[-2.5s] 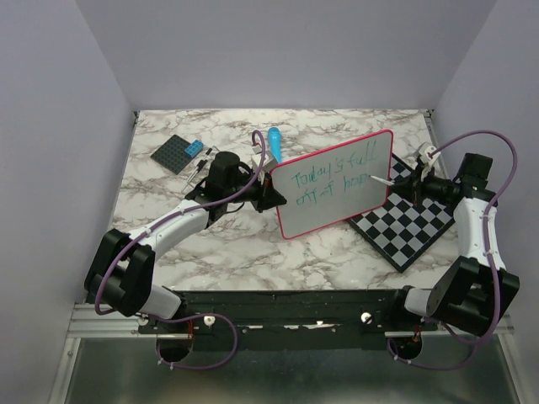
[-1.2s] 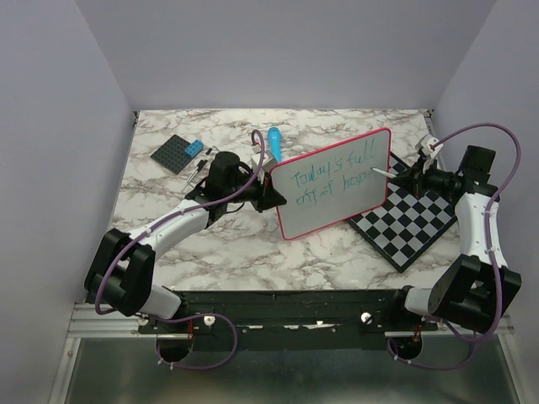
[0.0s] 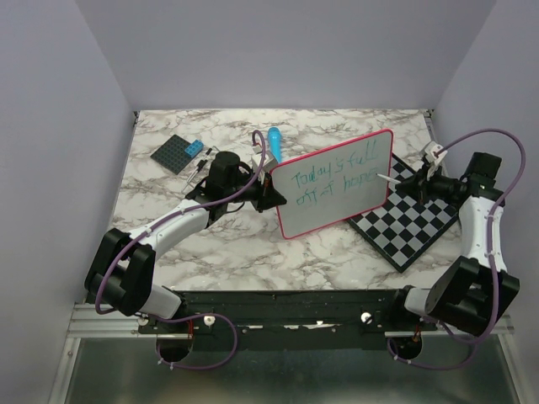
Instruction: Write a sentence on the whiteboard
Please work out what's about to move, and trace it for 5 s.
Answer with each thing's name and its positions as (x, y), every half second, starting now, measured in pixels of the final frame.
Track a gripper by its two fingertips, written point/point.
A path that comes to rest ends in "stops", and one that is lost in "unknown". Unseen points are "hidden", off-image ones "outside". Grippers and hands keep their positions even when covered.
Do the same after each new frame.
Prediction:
red-framed whiteboard: (334, 184) (334, 184) (329, 188) (316, 183) (312, 183) (311, 182) (311, 182) (309, 180) (309, 177) (307, 172) (289, 147)
white marker pen: (397, 182) (389, 188) (384, 187) (379, 196) (378, 199) stops
robot's left gripper: (286, 200)/(286, 200) (286, 200)/(286, 200) (284, 204)/(284, 204) (276, 202)/(276, 202) (275, 200)/(275, 200) (274, 201)/(274, 201) (273, 200)/(273, 200) (273, 199)/(273, 199) (272, 195)/(272, 195) (271, 194)/(271, 194) (260, 181)/(260, 181)
robot's right gripper: (398, 185)/(399, 183) (390, 191)/(391, 189) (388, 189)/(389, 187) (381, 202)/(382, 200) (381, 203)/(381, 201) stops

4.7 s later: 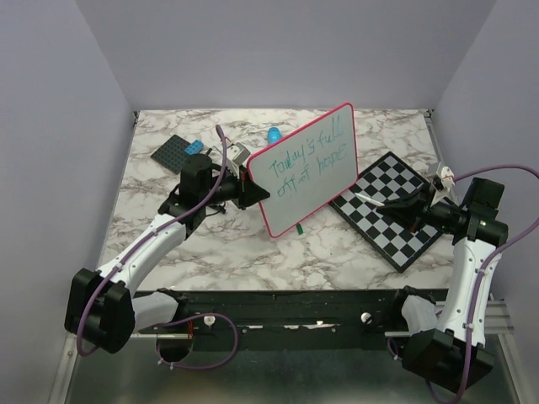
red-framed whiteboard: (306, 170) (281, 136) (251, 122) (230, 133) (219, 143) (216, 150) (216, 151) (215, 150) (213, 150) (210, 150) (207, 149)
robot's left gripper: (269, 191)/(269, 191) (250, 160)/(250, 160) (220, 156)/(220, 156) (201, 165)/(201, 165) (192, 170)/(192, 170) (192, 175)/(192, 175) (188, 176)/(188, 176) (188, 178)/(188, 178) (181, 180)/(183, 180) (177, 179)/(180, 179) (174, 178)/(177, 177)

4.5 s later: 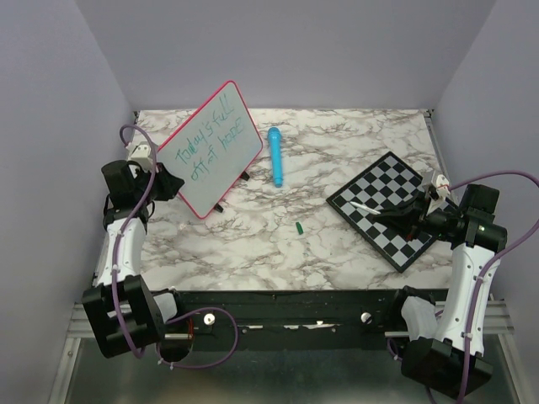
red-framed whiteboard: (210, 150) (207, 149) (205, 149) (203, 149) (200, 151) stops
robot's left gripper: (177, 179)/(180, 179) (174, 178)/(177, 177) (172, 176)/(175, 175) (168, 176)/(172, 175) (157, 176)/(165, 174) (147, 175)/(161, 171) (137, 167)/(157, 162) (102, 176)/(125, 164) (115, 159)/(141, 143) (199, 155)/(227, 157) (243, 196)/(269, 201)

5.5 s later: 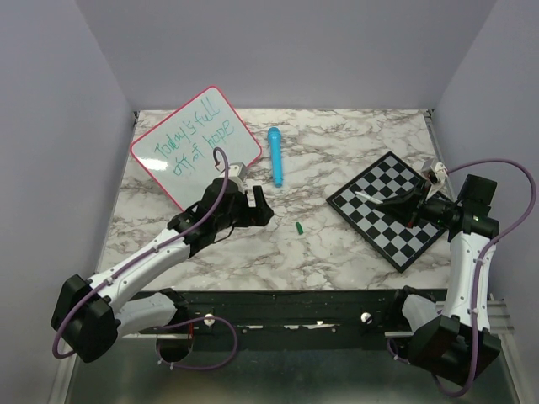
white marker pen: (376, 201) (377, 200) (377, 200) (377, 201) (376, 204) (376, 204) (376, 205) (375, 205) (374, 205) (363, 208) (346, 215)
robot's left gripper: (247, 211)/(272, 212) (255, 223)/(279, 228) (273, 226)/(292, 227) (298, 225)/(306, 224) (298, 229)/(304, 228) (294, 229)/(297, 229) (278, 222)/(290, 225) (285, 222)/(290, 224) (291, 227)/(292, 228) (297, 235)/(297, 236) (297, 238)/(297, 239)
robot's right gripper: (378, 204)/(379, 203) (378, 203)/(379, 202) (378, 203)/(379, 202) (377, 205)/(378, 204) (377, 207)/(377, 206) (376, 208)/(377, 206) (376, 208)/(377, 206) (376, 208)/(377, 207) (375, 208)/(375, 207) (367, 207)/(367, 206) (349, 218)/(349, 217)

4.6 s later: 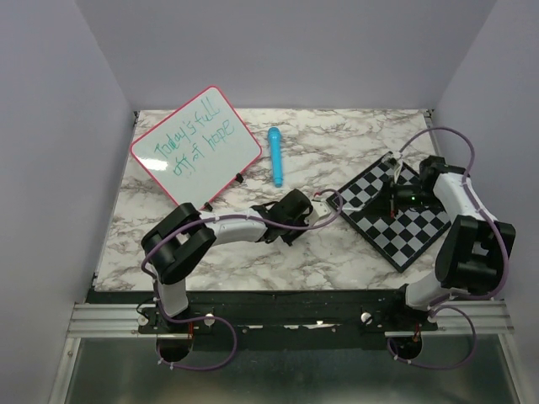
white marker pen: (360, 209) (343, 216) (332, 223) (325, 227) (324, 227) (323, 227) (323, 227) (323, 227) (322, 227) stops
robot's right gripper: (360, 213)/(360, 212) (345, 219)/(345, 219) (330, 229)/(331, 228) (324, 233)/(325, 233) (322, 234)/(322, 234) (319, 234)/(319, 234) (319, 234)/(319, 234) (320, 234)/(321, 234) (320, 235)/(320, 234) (316, 235)/(316, 235) (314, 234)/(314, 235)

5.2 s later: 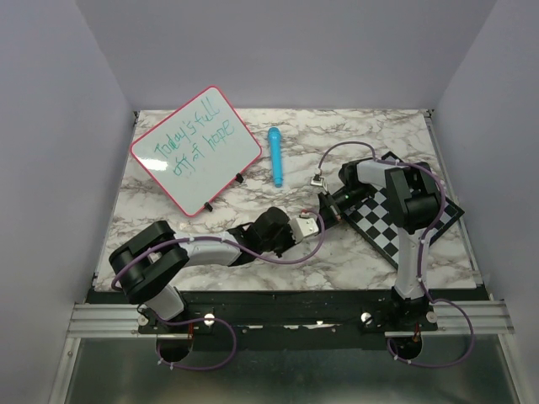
white marker pen: (318, 227) (316, 226) (312, 227) (311, 227) (311, 227) (311, 227) (311, 227) (311, 228) (309, 228) (308, 230) (308, 221)
robot's left gripper: (296, 240)/(297, 241) (299, 234)/(300, 236) (296, 228)/(300, 235) (276, 219)/(290, 241) (282, 231)/(291, 246) (290, 240)/(290, 240) (293, 239)/(293, 239) (293, 238)/(294, 239) (294, 236)/(295, 238) (284, 203)/(298, 225) (235, 187)/(260, 203)
robot's right gripper: (313, 234)/(313, 234) (312, 232)/(313, 232) (311, 231)/(311, 231) (310, 230)/(310, 231) (310, 230)/(310, 231) (310, 230)/(311, 231) (311, 231)/(311, 231) (309, 232)/(310, 232) (310, 230)/(311, 230) (308, 232)/(309, 232) (305, 216)/(310, 214)

